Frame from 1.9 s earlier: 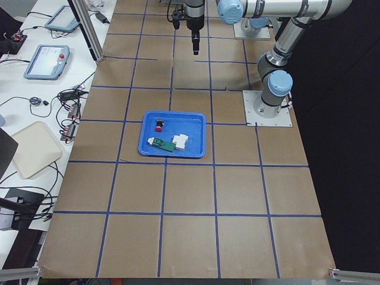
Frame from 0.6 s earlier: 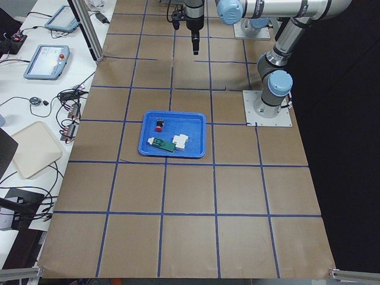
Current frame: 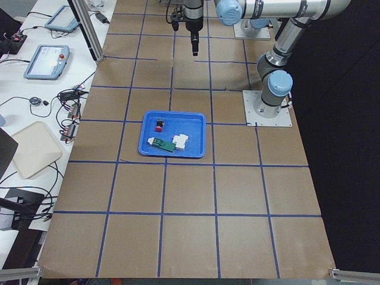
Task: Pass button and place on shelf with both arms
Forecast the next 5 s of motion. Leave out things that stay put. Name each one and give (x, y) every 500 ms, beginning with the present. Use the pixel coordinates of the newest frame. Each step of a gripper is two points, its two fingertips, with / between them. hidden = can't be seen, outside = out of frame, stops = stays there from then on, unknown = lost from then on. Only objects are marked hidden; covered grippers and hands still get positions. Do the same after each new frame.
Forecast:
robot's left gripper: (196, 56)/(195, 43) (194, 58)/(193, 45) (188, 72)/(180, 59) (186, 92)/(170, 84) (178, 109)/(160, 106) (170, 121)/(153, 119) (168, 126)/(152, 125) (170, 129)/(154, 128) (170, 128)/(154, 128) (170, 129)/(155, 128) (166, 129)/(160, 129)

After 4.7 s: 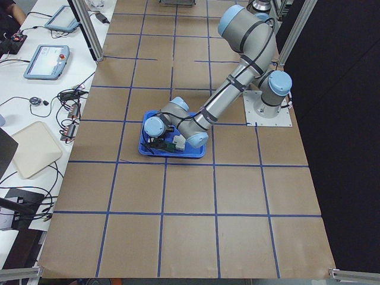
robot's left gripper: (169, 129)/(157, 129) (167, 128)/(160, 128) (166, 124)/(159, 124) (163, 99)/(156, 98) (166, 69)/(159, 66) (171, 48)/(165, 46) (173, 36)/(166, 35) (174, 31)/(167, 29) (175, 29)/(169, 27) (176, 27)/(170, 26) (177, 24)/(170, 23)
robot's right gripper: outside outside outside outside outside outside outside outside outside (187, 4)/(173, 3) (185, 9)/(170, 8)

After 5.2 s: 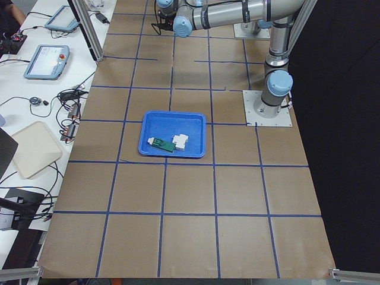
robot's left gripper: (177, 23)/(171, 22) (177, 23)/(171, 22) (177, 22)/(171, 21) (177, 22)/(171, 21) (177, 22)/(171, 21) (177, 21)/(171, 20) (180, 20)/(168, 17) (178, 29)/(163, 24) (171, 54)/(161, 44) (177, 54)/(173, 43) (184, 59)/(181, 49)
robot's right gripper: (185, 12)/(170, 12) (181, 14)/(166, 12) (181, 14)/(166, 13) (183, 15)/(168, 14) (179, 16)/(171, 16) (178, 16)/(172, 15) (178, 16)/(171, 15) (177, 13)/(170, 13) outside outside outside

